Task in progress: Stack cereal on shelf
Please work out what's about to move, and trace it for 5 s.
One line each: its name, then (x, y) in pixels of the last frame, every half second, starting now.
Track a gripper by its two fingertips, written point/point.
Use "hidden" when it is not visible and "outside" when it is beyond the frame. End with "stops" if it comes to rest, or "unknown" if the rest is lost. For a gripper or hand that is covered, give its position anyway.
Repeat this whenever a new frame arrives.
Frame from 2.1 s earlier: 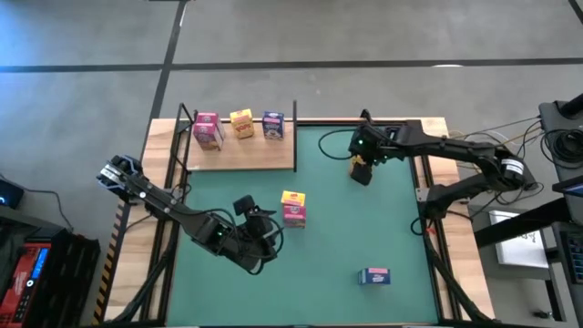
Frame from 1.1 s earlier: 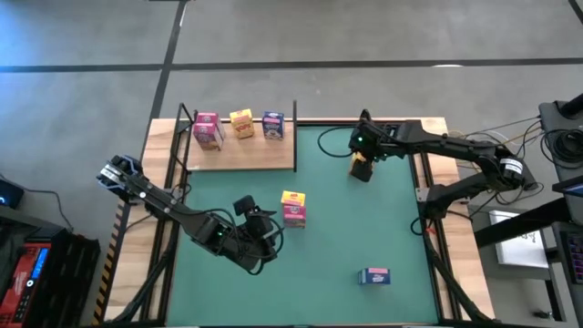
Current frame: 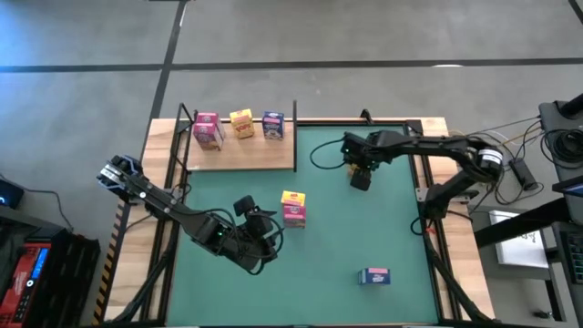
yellow cereal box: (356, 167) (353, 169) (335, 174) (331, 193) (328, 208) (326, 208) (325, 198) (325, 189) stops
robot's right gripper: (357, 172)/(361, 162) (354, 172)/(357, 165) (337, 175)/(339, 168) (332, 194)/(333, 186) (330, 215)/(331, 207) (329, 214)/(330, 203) (338, 195)/(341, 181) (355, 164)/(363, 149) (367, 146)/(377, 132) (365, 146)/(375, 132) (363, 143)/(372, 129)

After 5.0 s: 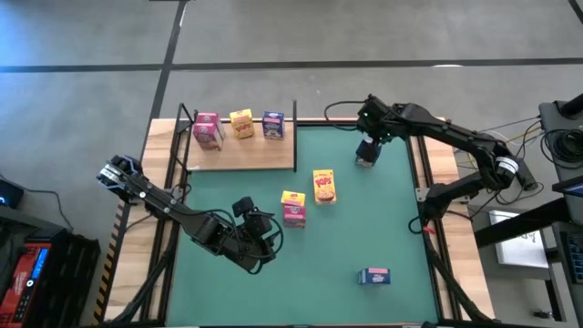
blue cereal box: (367, 153) (367, 153) (367, 153) (366, 163) (357, 177) hidden hidden hidden (343, 215) stops
robot's left gripper: (275, 215)/(281, 228) (275, 215)/(281, 228) (275, 215)/(281, 228) (275, 215)/(281, 228) (275, 215)/(281, 228) (274, 215)/(281, 228) (274, 214)/(281, 228) (276, 208)/(283, 222) (284, 204)/(288, 219) (296, 205)/(298, 219) (297, 208)/(299, 222)
robot's right gripper: (363, 143)/(372, 129) (362, 151)/(371, 137) (360, 154)/(368, 140) (358, 162)/(363, 153) (349, 180)/(352, 174) (344, 210)/(347, 202) (340, 221)/(342, 210) (339, 220)/(342, 206) (349, 206)/(353, 192) (357, 207)/(361, 194) (359, 208)/(364, 195)

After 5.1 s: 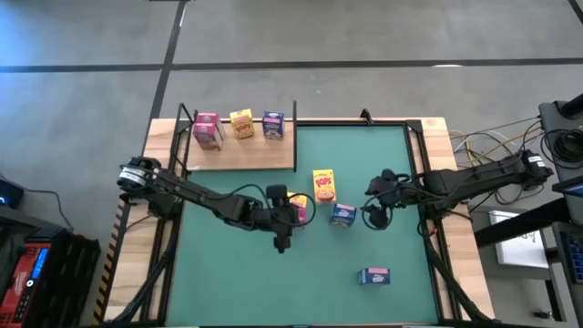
pink cereal box: (294, 216) (294, 216) (292, 216) (269, 201) (245, 185) (225, 172) (221, 166) (212, 156) (209, 150) (210, 154) (210, 155)
robot's left gripper: (297, 208)/(299, 222) (296, 212)/(297, 226) (291, 215)/(292, 222) (266, 213)/(267, 221) (241, 190)/(243, 198) (221, 164)/(225, 170) (216, 159)/(221, 165) (204, 158)/(211, 161) (199, 157)/(207, 158) (209, 154)/(216, 159) (205, 152)/(213, 157)

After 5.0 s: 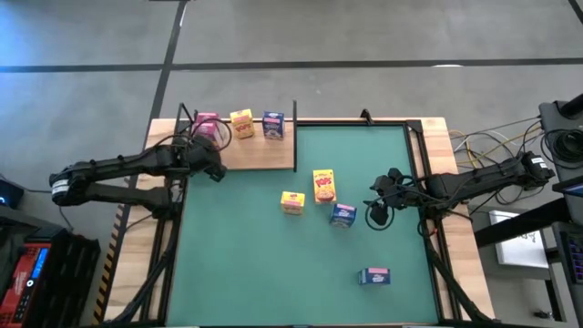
pink cereal box: (210, 155) (212, 156) (215, 159) (229, 171) (238, 181) (244, 189) (243, 188) (242, 189) (242, 189) (242, 189) (232, 180)
robot's left gripper: (205, 152)/(213, 157) (207, 151)/(217, 158) (210, 152)/(218, 158) (231, 168)/(237, 174) (243, 179)/(248, 187) (243, 179)/(249, 189) (234, 177)/(247, 187) (235, 178)/(246, 192) (231, 180)/(243, 192) (233, 182)/(240, 191) (228, 181)/(233, 188)

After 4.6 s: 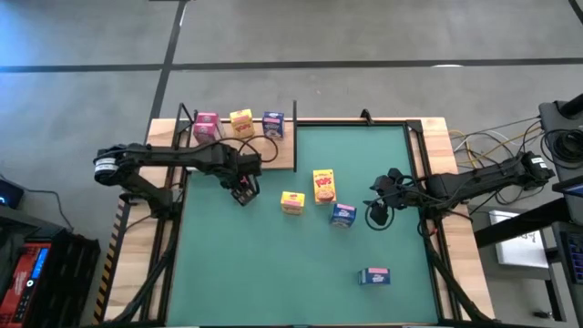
pink cereal box: (242, 189) (230, 178) (217, 168) (212, 162) (209, 160) (208, 159) stops
robot's left gripper: (233, 182)/(240, 190) (224, 177)/(229, 184) (207, 160)/(214, 166) (202, 153)/(208, 160) (200, 148)/(207, 159) (199, 144)/(205, 157) (198, 139)/(205, 152) (191, 146)/(205, 153) (193, 147)/(207, 153) (195, 146)/(211, 153) (191, 144)/(212, 153)

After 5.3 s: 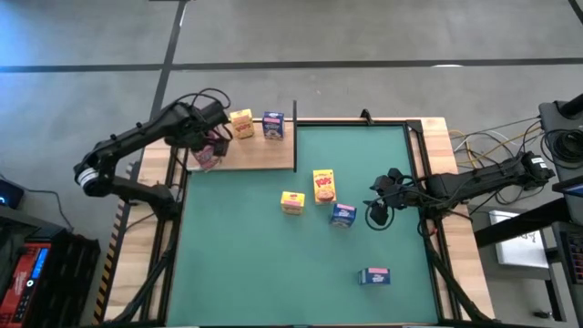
robot's left gripper: (192, 146)/(215, 152) (193, 147)/(217, 148) (193, 145)/(217, 144) (193, 157)/(215, 146) (194, 158)/(215, 145) (194, 159)/(214, 146) (195, 156)/(213, 146) (194, 149)/(214, 144) stops

